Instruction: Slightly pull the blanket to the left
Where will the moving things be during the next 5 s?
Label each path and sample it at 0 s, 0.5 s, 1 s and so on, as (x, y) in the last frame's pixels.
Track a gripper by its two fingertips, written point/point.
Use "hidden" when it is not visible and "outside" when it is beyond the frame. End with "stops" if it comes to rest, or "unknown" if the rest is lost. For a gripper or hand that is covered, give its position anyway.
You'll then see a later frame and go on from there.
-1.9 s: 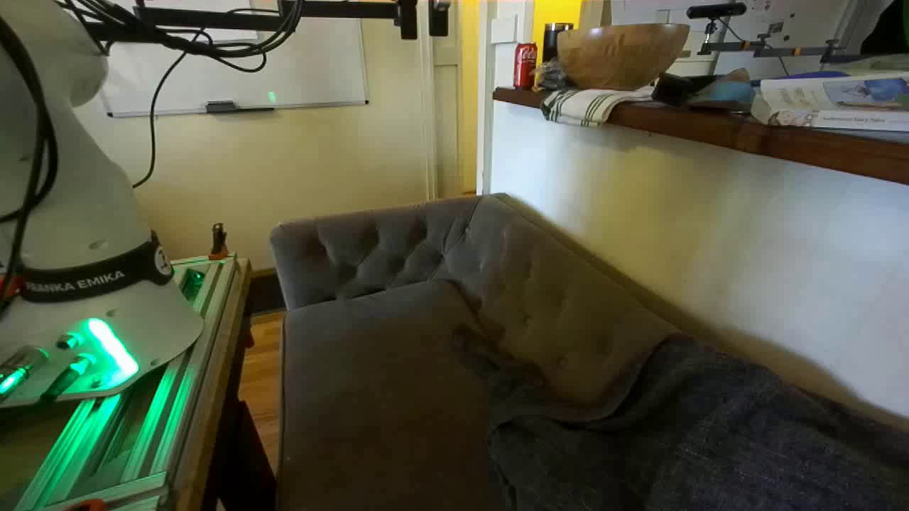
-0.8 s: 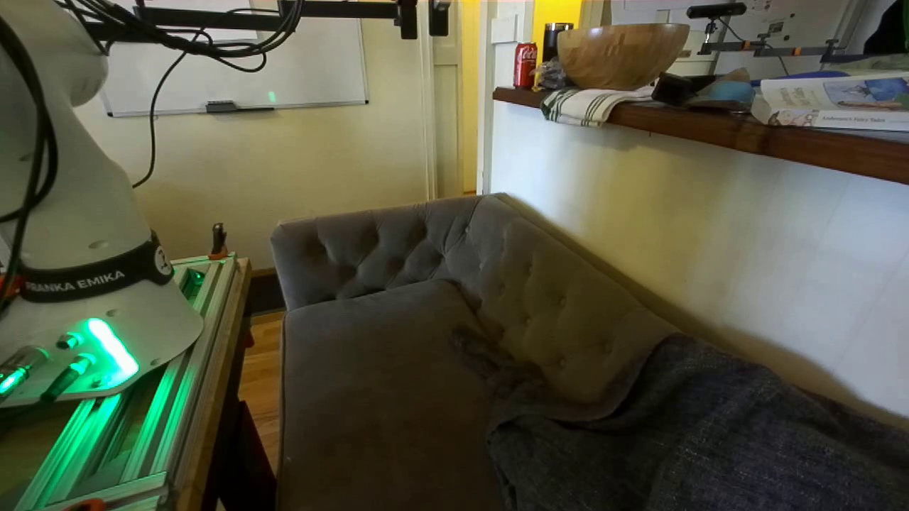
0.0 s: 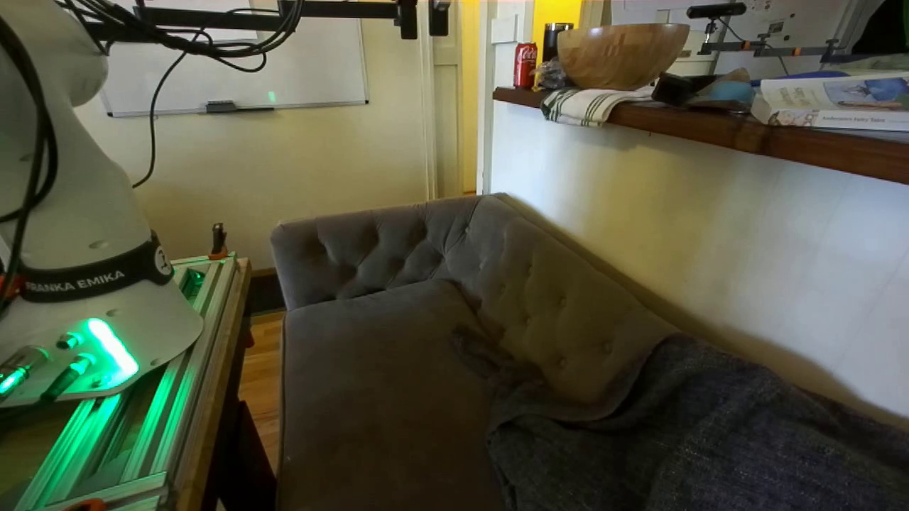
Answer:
gripper: (436, 37)/(410, 41) (477, 143)/(466, 129) (504, 256)/(500, 229) (510, 251)/(505, 224) (527, 303)/(522, 273) (575, 362)/(563, 326) (578, 366)/(566, 330) (609, 414)/(594, 374) (605, 427)/(591, 388) (606, 422)/(599, 405) (606, 413)/(606, 411)

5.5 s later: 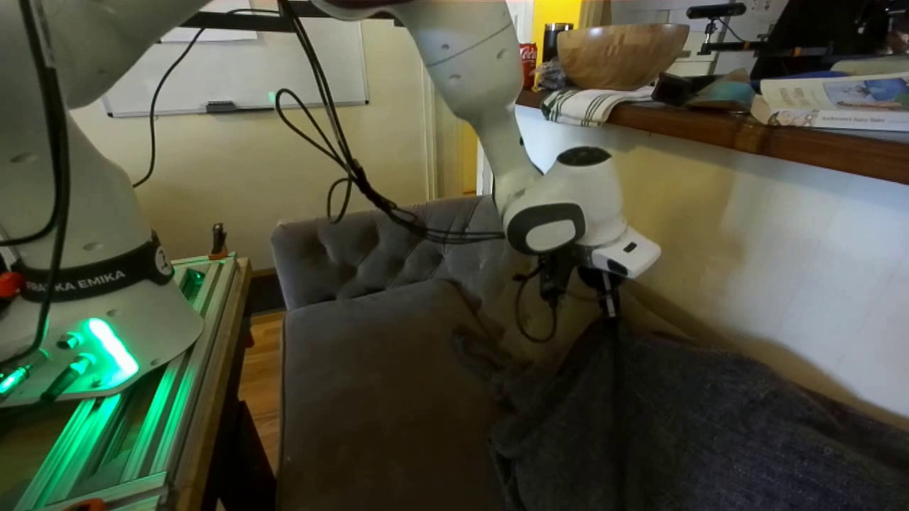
dark gray blanket: (679, 427) (665, 398) (665, 395) stops
gripper: (611, 325)/(611, 324) (613, 229)/(613, 228) (602, 225)/(602, 224) (593, 248)/(593, 247) (593, 248)/(593, 247) (602, 209)/(602, 208) (604, 198)/(604, 197) (603, 212)/(600, 192) (614, 213)/(601, 183) (601, 195)/(580, 176) (598, 199)/(571, 188)

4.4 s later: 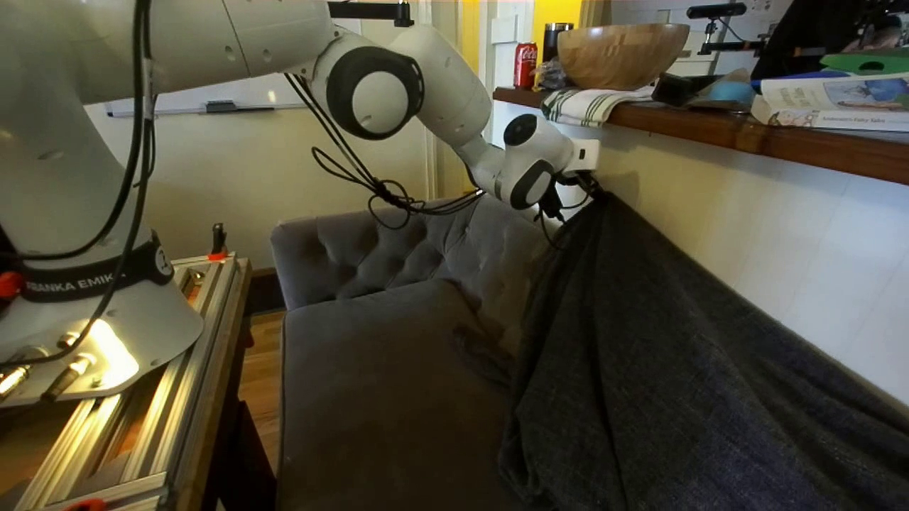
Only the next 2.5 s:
gripper: (604, 196)/(584, 175) (598, 195)/(572, 183) (609, 208)/(577, 204) (645, 214)/(610, 220) (645, 231)/(611, 236) (632, 201)/(600, 204)

